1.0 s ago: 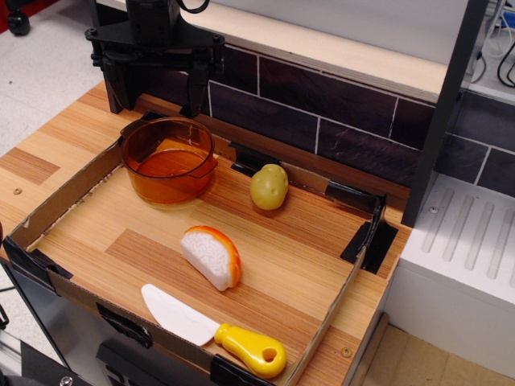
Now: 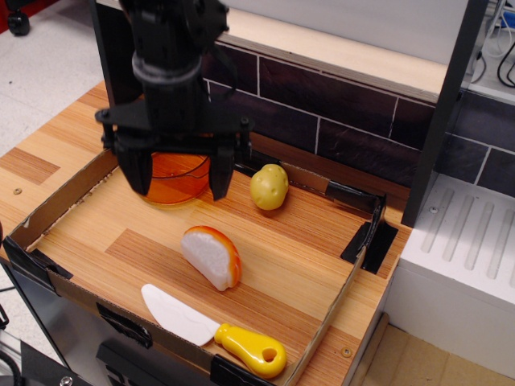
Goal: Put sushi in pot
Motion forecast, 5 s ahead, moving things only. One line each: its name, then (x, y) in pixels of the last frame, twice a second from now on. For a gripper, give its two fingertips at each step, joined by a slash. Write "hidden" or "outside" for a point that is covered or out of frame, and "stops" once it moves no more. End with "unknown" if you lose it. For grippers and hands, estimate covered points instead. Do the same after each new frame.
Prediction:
orange and white toy sushi: (211, 257) (211, 257) (211, 257) (214, 243) (215, 173) (179, 115) (154, 124) (164, 146) (167, 166) (166, 170) (166, 170)
black robot gripper: (142, 194)/(219, 199) (170, 244)/(240, 220) (185, 276)/(246, 248) (197, 261)/(243, 242) (201, 192)/(248, 170) (168, 130)/(208, 107) (145, 138)/(183, 117) (154, 161)/(191, 142) (155, 175)/(197, 154) (154, 154)/(203, 126) (162, 137)/(216, 105)

